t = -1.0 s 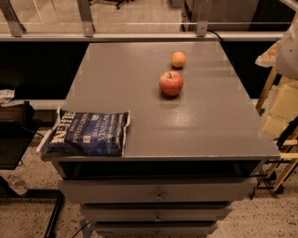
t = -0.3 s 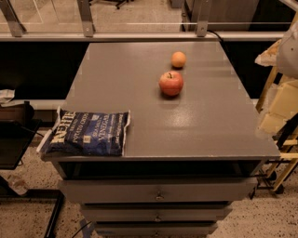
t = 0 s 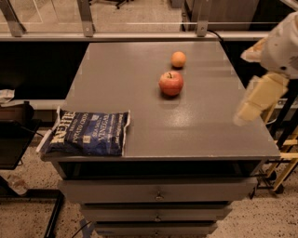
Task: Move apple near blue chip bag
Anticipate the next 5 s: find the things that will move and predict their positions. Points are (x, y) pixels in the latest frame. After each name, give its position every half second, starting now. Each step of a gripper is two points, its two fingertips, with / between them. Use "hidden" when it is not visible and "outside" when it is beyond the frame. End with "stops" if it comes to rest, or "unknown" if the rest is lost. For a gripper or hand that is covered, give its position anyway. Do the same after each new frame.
red apple: (171, 84) (171, 84) (171, 84) (171, 84) (171, 84) (170, 85) (168, 86) (171, 86) (180, 84) (183, 82) (177, 86)
robot gripper: (237, 122)/(242, 56) (204, 102)/(215, 46) (179, 93)/(194, 42) (171, 94)/(185, 49) (167, 98)/(180, 55) (162, 96)/(172, 62) (158, 95)/(165, 69) (158, 93)/(162, 73) (166, 90)/(170, 69) (169, 89)/(172, 67) (163, 93)/(166, 68)

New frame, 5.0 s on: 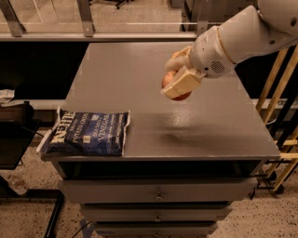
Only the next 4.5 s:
red apple: (177, 86) (173, 90) (160, 105) (148, 121) (143, 127) (142, 129) (142, 129) (142, 131) (142, 136) (142, 136)
robot gripper: (163, 93)/(166, 68) (159, 98)/(161, 73) (146, 113)/(149, 86) (134, 129)/(136, 102) (130, 135)/(131, 109) (128, 137)/(130, 111) (129, 138)/(130, 111) (131, 144)/(132, 107) (136, 159)/(136, 96) (136, 159)/(136, 96)

